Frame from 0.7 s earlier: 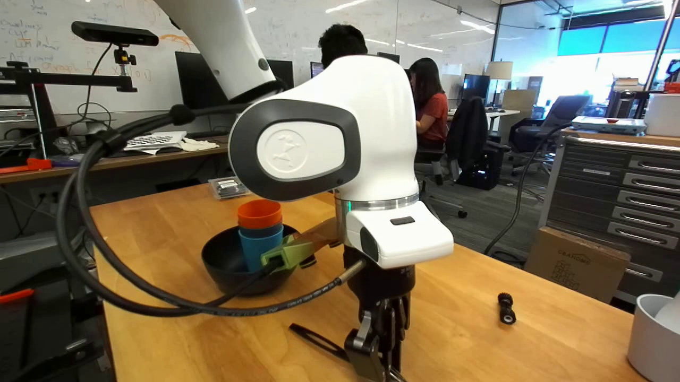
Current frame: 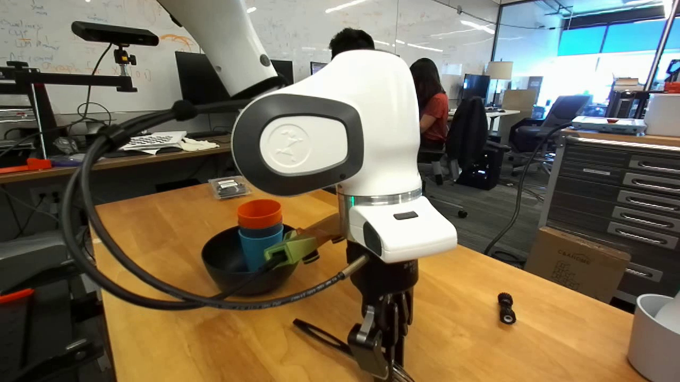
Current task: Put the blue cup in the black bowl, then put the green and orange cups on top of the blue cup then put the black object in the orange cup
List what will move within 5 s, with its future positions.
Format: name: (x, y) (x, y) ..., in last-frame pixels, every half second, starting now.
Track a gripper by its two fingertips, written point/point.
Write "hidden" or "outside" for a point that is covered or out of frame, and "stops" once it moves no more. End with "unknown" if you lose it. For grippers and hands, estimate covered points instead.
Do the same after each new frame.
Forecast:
black plastic fork: (353, 351) (364, 284) (369, 219) (326, 176) (276, 158) (260, 167) (244, 175) (237, 208) (240, 213) stops
gripper: outside/(393, 370) (418, 325)/(424, 308) (400, 233)/(404, 222) (351, 187)/(355, 178) (294, 178)/(298, 169) (250, 182)/(257, 173) (251, 212)/(258, 202) (255, 220)/(264, 206) (258, 211)/(274, 185) (277, 191)/(287, 166) (315, 163)/(313, 142)

